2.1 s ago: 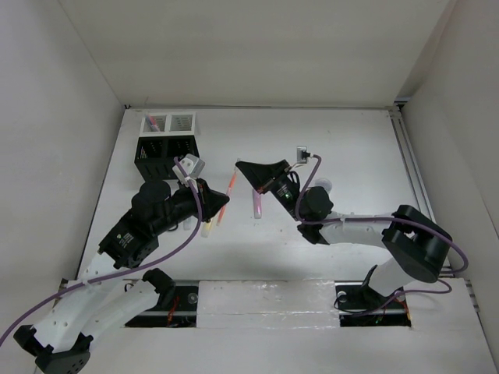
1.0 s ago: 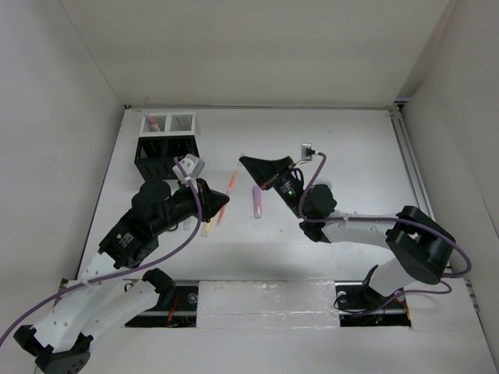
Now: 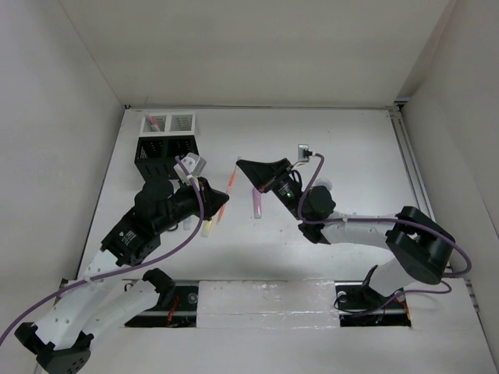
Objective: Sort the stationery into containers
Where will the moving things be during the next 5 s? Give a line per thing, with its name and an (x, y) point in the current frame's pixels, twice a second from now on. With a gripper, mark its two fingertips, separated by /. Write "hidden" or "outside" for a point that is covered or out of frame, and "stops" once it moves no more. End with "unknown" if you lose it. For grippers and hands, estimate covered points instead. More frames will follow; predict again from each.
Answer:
robot's right gripper: (239, 161)/(239, 161) (238, 161)/(238, 161) (237, 161)/(237, 161) (240, 157)/(240, 157) (239, 157)/(239, 157) (239, 158)/(239, 158) (238, 159)/(238, 159) (236, 161)/(236, 161) (232, 165)/(232, 165) (229, 165)/(229, 165) (227, 168)/(227, 168)

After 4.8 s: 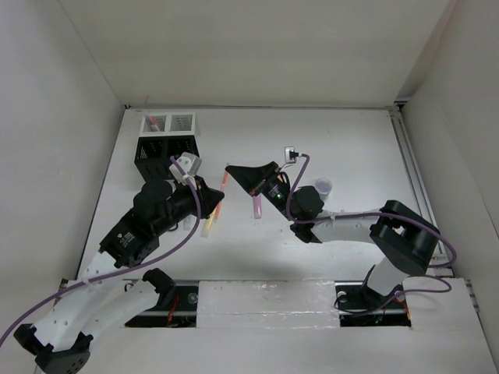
thin orange pen: (221, 193) (224, 193) (225, 195) (223, 198) (222, 199) (222, 199) (220, 190) (205, 161) hidden (153, 95) (142, 104)
robot's left gripper: (221, 191)/(222, 192) (223, 190)/(225, 191) (224, 192)/(225, 193) (222, 195)/(224, 196) (222, 196)/(223, 197) (222, 198)/(223, 199) (219, 187)/(220, 188) (212, 173)/(214, 173) (177, 119)/(179, 118) (152, 88)/(153, 87) (139, 101)/(141, 100)
robot's right gripper: (227, 167)/(227, 167) (229, 168)/(229, 168) (228, 170)/(228, 170) (229, 174)/(229, 174) (228, 175)/(228, 175) (226, 177)/(226, 177) (221, 186)/(222, 184) (239, 192)/(241, 186) (279, 194)/(281, 180) (297, 214)/(302, 196) (288, 217)/(294, 201)

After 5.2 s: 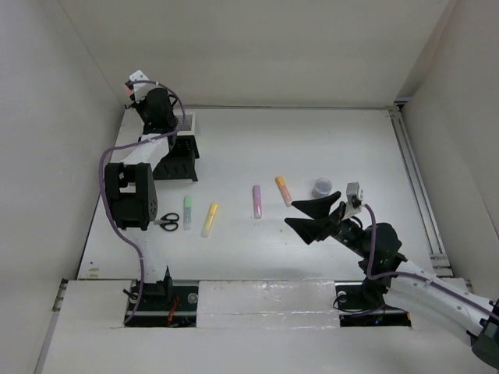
thin orange pen: (138, 108) (147, 116) (151, 119) hidden hidden hidden (158, 124) stops
robot's left gripper: (137, 105)/(138, 104) (150, 118)/(151, 117) (149, 121)/(156, 117) (152, 109)/(165, 100) (124, 80)/(149, 55) (141, 129)/(168, 107) (216, 190)/(244, 185) (291, 169)/(318, 177) (312, 173)/(335, 183) (313, 185)/(332, 194) (314, 185)/(331, 193)
robot's right gripper: (285, 218)/(291, 202) (282, 219)/(288, 204) (285, 219)/(291, 203) (284, 219)/(291, 203) (281, 204)/(293, 188) (291, 179)/(315, 166) (333, 146)/(363, 137) (360, 161)/(395, 160) (373, 165)/(408, 165) (369, 169)/(403, 168) (369, 170)/(403, 168)

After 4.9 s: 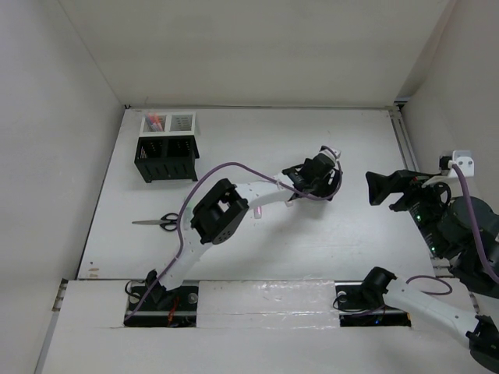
robot's left gripper: (313, 185)/(331, 193) (315, 185)/(329, 191) (309, 182)/(322, 188) (241, 106)/(256, 105) (165, 89)/(180, 85) (171, 108)/(185, 104) (173, 116)/(187, 112) (173, 117)/(187, 114) (174, 122)/(188, 119) (174, 123)/(188, 120) (169, 123)/(193, 117)
robot's right gripper: (369, 170)/(403, 169) (368, 171)/(401, 169) (365, 172)/(398, 169) (363, 171)/(396, 168) (350, 173)/(382, 165) (343, 175)/(374, 167) (342, 176)/(373, 167) (344, 177)/(375, 168) (346, 178)/(377, 169) stops

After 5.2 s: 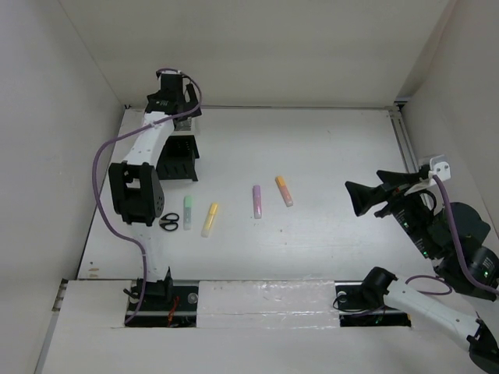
robot's left gripper: (167, 119)/(193, 112) (136, 105)/(166, 89) (156, 188)/(182, 173) (197, 207)/(224, 198) (181, 206)/(206, 193) (183, 208)/(205, 196) (184, 212)/(199, 204) (190, 212)/(193, 210) (194, 210)/(197, 208) (183, 170)/(185, 168) (147, 115)/(150, 113)
robot's right gripper: (347, 180)/(376, 170) (331, 176)/(361, 165) (311, 178)/(339, 163) (323, 159)/(351, 143) (298, 169)/(325, 153) (302, 170)/(329, 153) (298, 172)/(325, 155) (298, 172)/(324, 155) (300, 172)/(326, 155) (304, 172)/(330, 155) (293, 178)/(317, 159)

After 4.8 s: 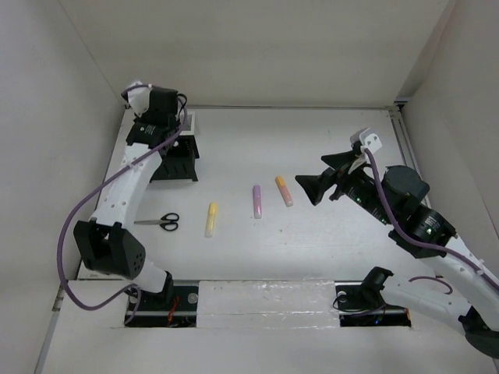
yellow highlighter: (211, 220) (211, 220) (211, 220) (211, 220) (211, 220) (211, 220) (211, 220) (211, 220) (211, 220) (212, 219) (210, 191)
robot's left gripper: (160, 127)/(162, 125) (124, 120)/(127, 118) (133, 133)/(135, 131) (138, 139)/(140, 137) (137, 141)/(142, 137) (138, 141)/(150, 131) (186, 138)/(215, 125) (196, 204)/(223, 196) (202, 213)/(220, 208) (210, 211)/(212, 210) (209, 199)/(213, 198)
robot's right gripper: (296, 175)/(321, 157) (293, 181)/(317, 162) (295, 184)/(318, 165) (295, 183)/(319, 164) (296, 182)/(320, 163) (298, 182)/(322, 163) (309, 176)/(336, 158) (314, 177)/(342, 158) (310, 179)/(336, 159) stops

